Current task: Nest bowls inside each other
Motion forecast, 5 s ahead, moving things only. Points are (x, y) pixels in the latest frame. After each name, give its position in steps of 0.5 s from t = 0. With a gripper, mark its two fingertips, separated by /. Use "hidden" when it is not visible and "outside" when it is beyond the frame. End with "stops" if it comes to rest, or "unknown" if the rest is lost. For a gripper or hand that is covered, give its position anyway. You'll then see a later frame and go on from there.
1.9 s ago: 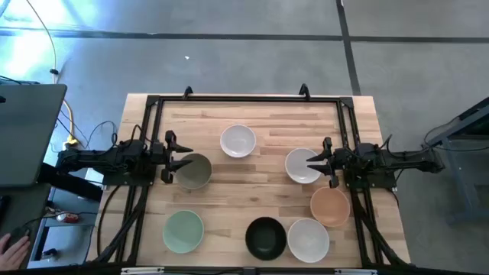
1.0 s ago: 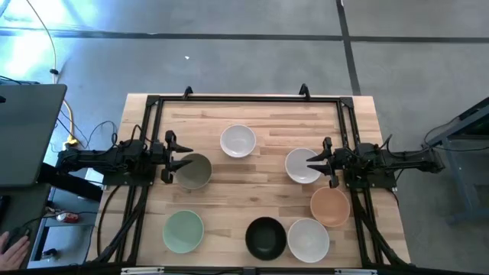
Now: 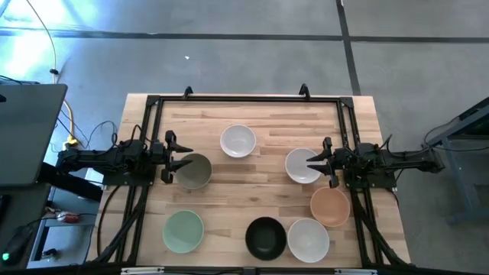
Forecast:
robot's left gripper: (193, 152)/(193, 161) (193, 152)/(193, 161) (193, 152)/(193, 161) (193, 151)/(193, 160) (193, 147)/(192, 154) (192, 143)/(192, 150) (191, 140)/(191, 147) (190, 139)/(191, 146) (192, 145)/(191, 153) stops

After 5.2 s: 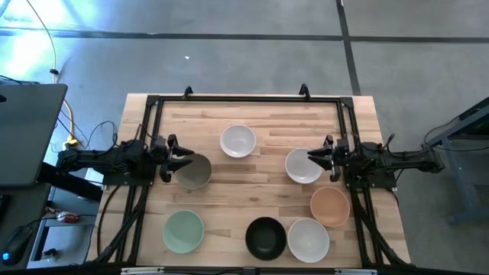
gray bowl: (193, 171) (193, 171) (193, 171) (193, 171) (193, 171) (193, 171) (193, 171) (193, 171) (197, 173) (202, 163) (220, 150)
robot's left gripper: (194, 153)/(193, 161) (192, 146)/(191, 155) (205, 142)/(206, 149) (194, 138)/(196, 147) (186, 141)/(188, 150) (189, 146)/(190, 154) (191, 149)/(193, 157) (195, 153)/(197, 160) (196, 158)/(196, 158) (201, 147)/(201, 147) (216, 123)/(216, 123)
robot's right gripper: (308, 157)/(307, 153) (312, 151)/(311, 147) (315, 140)/(314, 138) (313, 143)/(312, 141) stops

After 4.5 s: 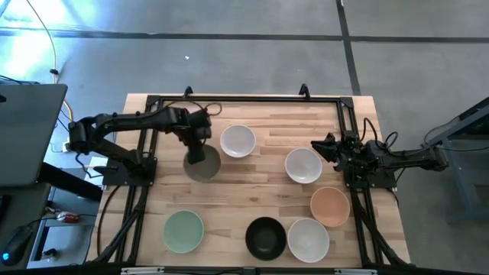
gray bowl: (202, 163) (220, 150) (238, 137) (238, 138) (238, 139) stops
robot's left gripper: (201, 147)/(201, 147) (216, 123)/(216, 123) (232, 125)/(232, 125) (230, 122)/(230, 123) (231, 125)/(231, 125) (232, 129)/(232, 129) (236, 126)/(238, 130) (236, 122)/(240, 128) (225, 121)/(228, 127) (223, 108)/(226, 115) (220, 111)/(224, 118)
robot's right gripper: (311, 145)/(310, 142) (311, 145)/(310, 142) (311, 147)/(309, 144) (310, 148)/(309, 145) (310, 148)/(309, 145) (310, 147)/(309, 145) (310, 147)/(309, 145) (309, 148)/(308, 146) (305, 155)/(305, 154) (322, 148)/(324, 145) (320, 156)/(323, 154)

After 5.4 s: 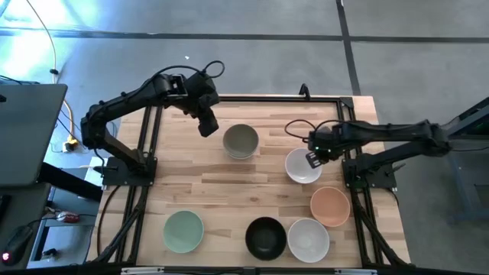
white bowl: (303, 166) (303, 166) (298, 166) (299, 167) (300, 168) (299, 166) (296, 161) (287, 141) (268, 127) (248, 129) (242, 135)
robot's left gripper: (212, 113)/(216, 121) (209, 111)/(213, 119) (210, 114)/(214, 122) (210, 114)/(214, 122) (210, 114)/(214, 122) (210, 114)/(214, 122) (210, 114)/(214, 122) (191, 111)/(194, 120) (172, 98)/(177, 108) (157, 101)/(163, 110) (158, 100)/(163, 109)
robot's right gripper: (320, 159)/(324, 157) (320, 162)/(324, 160) (314, 167)/(318, 165) (316, 168)/(320, 166) (316, 167)/(318, 166) (315, 171)/(317, 170) (310, 164)/(310, 164) (307, 133)/(307, 133) (282, 124)/(282, 124) (261, 124)/(261, 124) (258, 129)/(258, 129)

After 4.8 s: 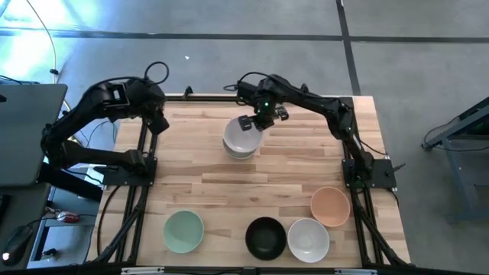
robot's left gripper: (156, 101)/(162, 109) (159, 101)/(164, 110) (160, 101)/(165, 110) (161, 101)/(166, 110) (162, 102)/(167, 111) (162, 102)/(167, 111) (162, 102)/(167, 111) (163, 103)/(168, 112) (164, 105)/(169, 114) (164, 105)/(169, 114) (169, 112)/(172, 121)
robot's right gripper: (260, 131)/(260, 131) (255, 128)/(255, 128) (253, 133)/(253, 133) (255, 131)/(255, 131) (255, 135)/(255, 135) (255, 135)/(255, 135) (253, 138)/(257, 136) (253, 135)/(259, 132) (253, 135)/(260, 132) (255, 135)/(261, 132) (259, 130)/(266, 126)

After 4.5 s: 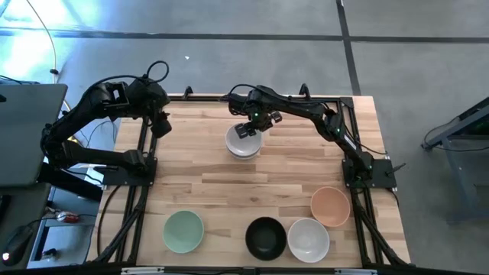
mint green bowl: (183, 231) (183, 231) (183, 231) (183, 231) (183, 231) (183, 231) (183, 231) (183, 231) (183, 231) (183, 231) (199, 209)
robot's left gripper: (164, 105)/(169, 114) (169, 112)/(172, 121) (171, 143)/(171, 152) (180, 172)/(178, 180) (187, 188)/(183, 197) (192, 205)/(188, 213) (195, 206)/(191, 215) (195, 208)/(191, 216) (195, 211)/(194, 214) (195, 212)/(193, 216) (193, 205)/(193, 205)
robot's right gripper: (255, 135)/(261, 132) (259, 130)/(266, 126) (264, 157)/(268, 150) (274, 169)/(275, 159) (291, 158)/(293, 148) (302, 153)/(304, 142) (303, 152)/(304, 142) (305, 152)/(306, 141) (305, 152)/(306, 141) (305, 154)/(306, 143) (308, 156)/(309, 145)

